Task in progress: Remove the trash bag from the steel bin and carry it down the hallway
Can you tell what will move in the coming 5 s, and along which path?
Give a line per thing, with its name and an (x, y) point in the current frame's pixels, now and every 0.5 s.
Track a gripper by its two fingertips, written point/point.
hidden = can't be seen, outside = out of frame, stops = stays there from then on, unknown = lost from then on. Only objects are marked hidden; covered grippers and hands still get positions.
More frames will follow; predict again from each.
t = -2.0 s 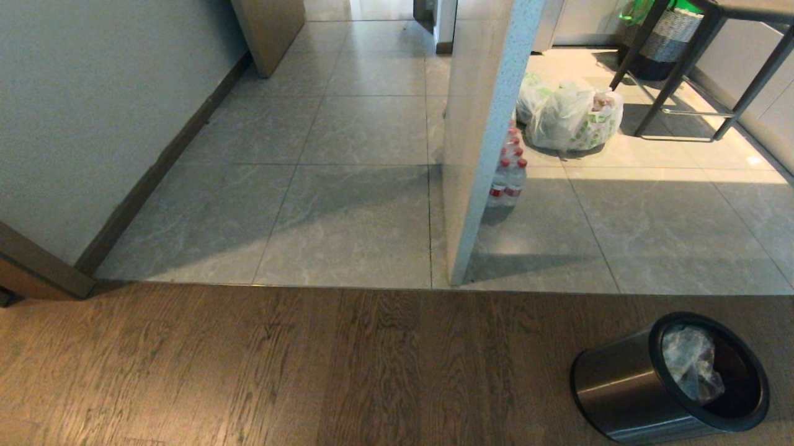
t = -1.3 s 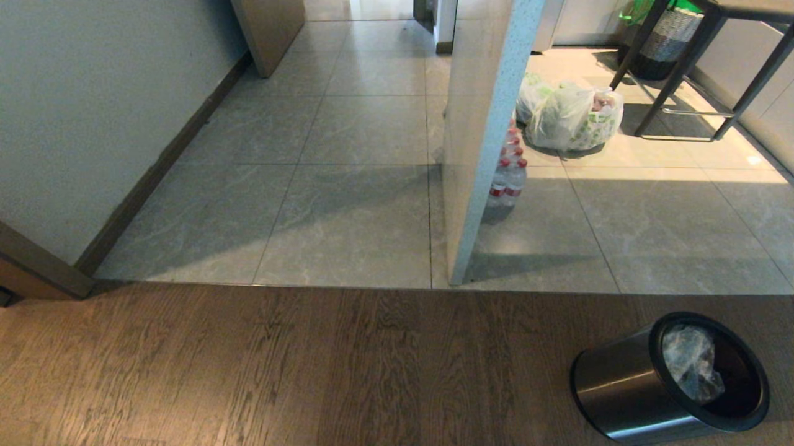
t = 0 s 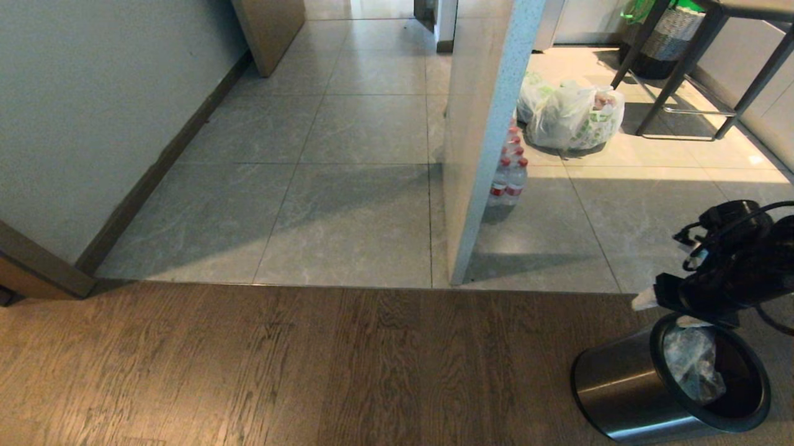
robot's right gripper: (621, 290)/(662, 301) (595, 310)/(643, 322) (609, 321)/(664, 337) (614, 324)/(668, 343) (605, 317)/(656, 338) (600, 321)/(649, 342) (596, 322)/(643, 344) (598, 319)/(644, 340) (602, 312)/(648, 327) (605, 318)/(652, 334) (609, 320)/(657, 337)

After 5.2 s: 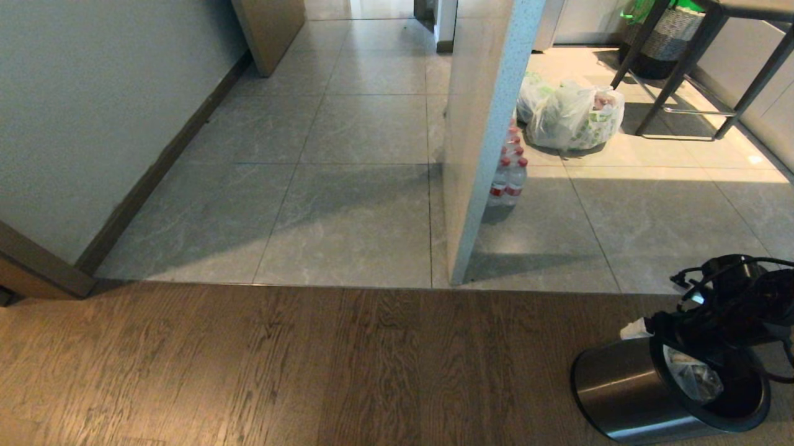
translucent plastic trash bag: (681, 365) (681, 365) (681, 365) (681, 365) (681, 365) (681, 365) (681, 365) (674, 368) (666, 371) (655, 367) (642, 363)
steel inner bin with black base: (656, 375) (656, 375) (656, 375) (656, 375) (656, 375) (656, 375) (656, 375) (653, 377) (644, 380) (636, 377) (628, 374)
robot's right gripper: (607, 321)/(655, 338) (598, 330)/(646, 345) (597, 334)/(645, 345) (594, 333)/(642, 344) (598, 331)/(646, 342) (594, 332)/(643, 342) (591, 337)/(634, 346) (606, 344)/(617, 346) (611, 336)/(621, 338) (625, 322)/(636, 324) (632, 315)/(642, 317)

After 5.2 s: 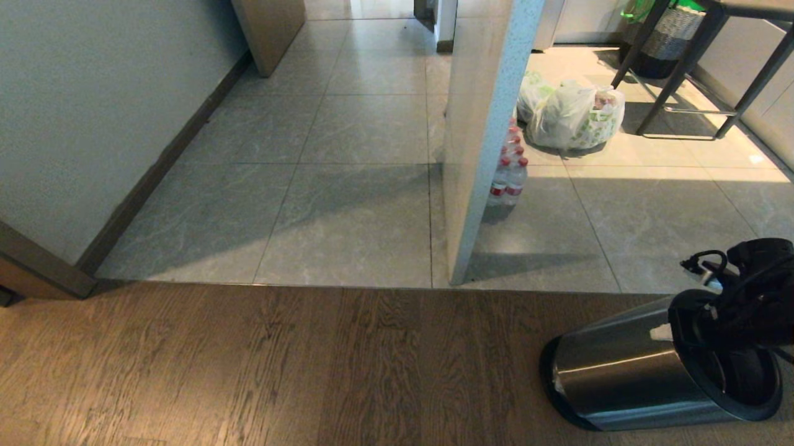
steel bin cover with black rim: (666, 367) (687, 364) (701, 359) (719, 352) (739, 342) (764, 332) (784, 332) (792, 331) (793, 328) (778, 344) (761, 347)
robot's right gripper: (639, 315)/(650, 316) (661, 320)/(672, 319) (681, 309)/(694, 308) (705, 295)/(719, 294) (740, 268)/(756, 266) (776, 264)/outside outside outside outside outside (758, 275)/(770, 277)

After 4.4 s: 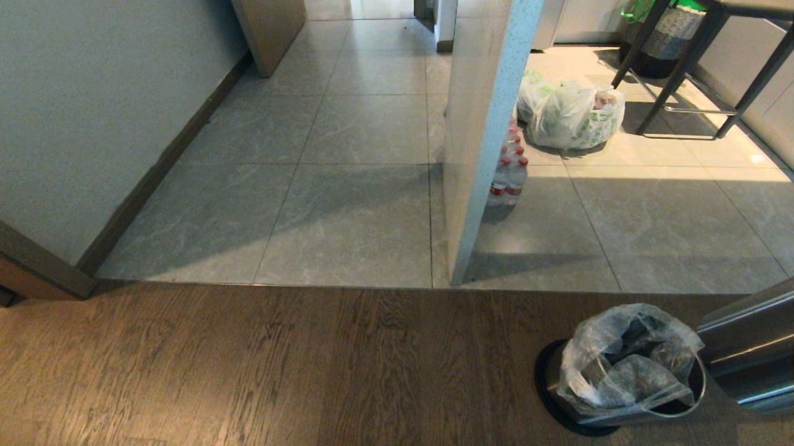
steel bin cover with black rim: (782, 343) (764, 346) (751, 349) stops
robot's right gripper: outside (766, 271)/(778, 274) (742, 286)/(753, 288) (729, 283)/(766, 290) (728, 285)/(754, 291) (711, 305)/(712, 306) (702, 337)/(708, 337) (681, 368)/(708, 353) (689, 383)/(718, 356) (686, 392)/(714, 362) (670, 381)/(696, 351)

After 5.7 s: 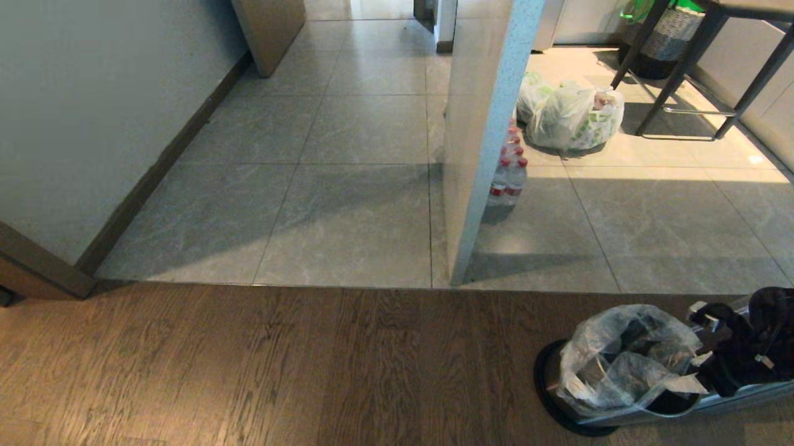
translucent plastic trash bag: (627, 359) (625, 358) (619, 356) (617, 355) (619, 355) (628, 353) (644, 351) (660, 347) (673, 342) (682, 337) (682, 339)
robot's right gripper: (652, 370)/(679, 344) (640, 366)/(667, 343) (616, 341)/(647, 323) (618, 337)/(634, 328) (630, 331)/(630, 331) (658, 320)/(659, 320) (693, 318)/(694, 318) (716, 311)/(717, 311) (742, 296)/(744, 296) (760, 281)/(761, 280) (761, 287)/(762, 287)

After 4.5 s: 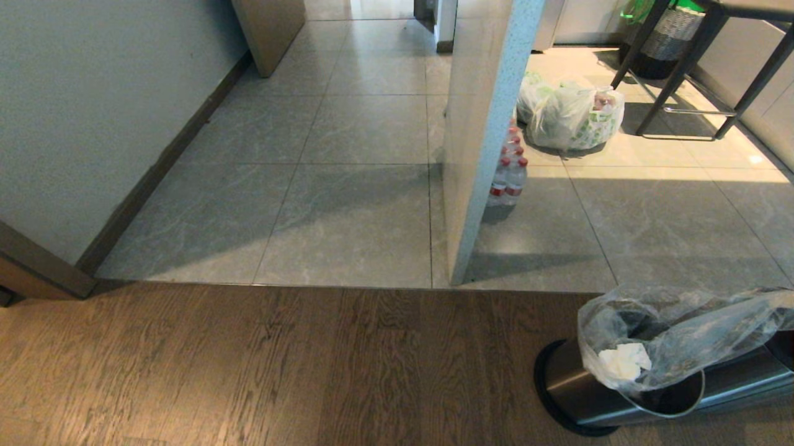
translucent plastic trash bag: (682, 337) (682, 339) (670, 346) (656, 348) (651, 348) (647, 348) (643, 349) (640, 349) stops
robot's right gripper: (758, 281)/(759, 281) (762, 286)/(763, 286) (720, 298)/(721, 298) (683, 311)/(691, 309) (656, 323)/(683, 318) (635, 333)/(666, 334) (619, 328)/(650, 325) (607, 330)/(639, 327) (597, 336)/(628, 332) (590, 335)/(621, 330) (597, 335)/(611, 333)

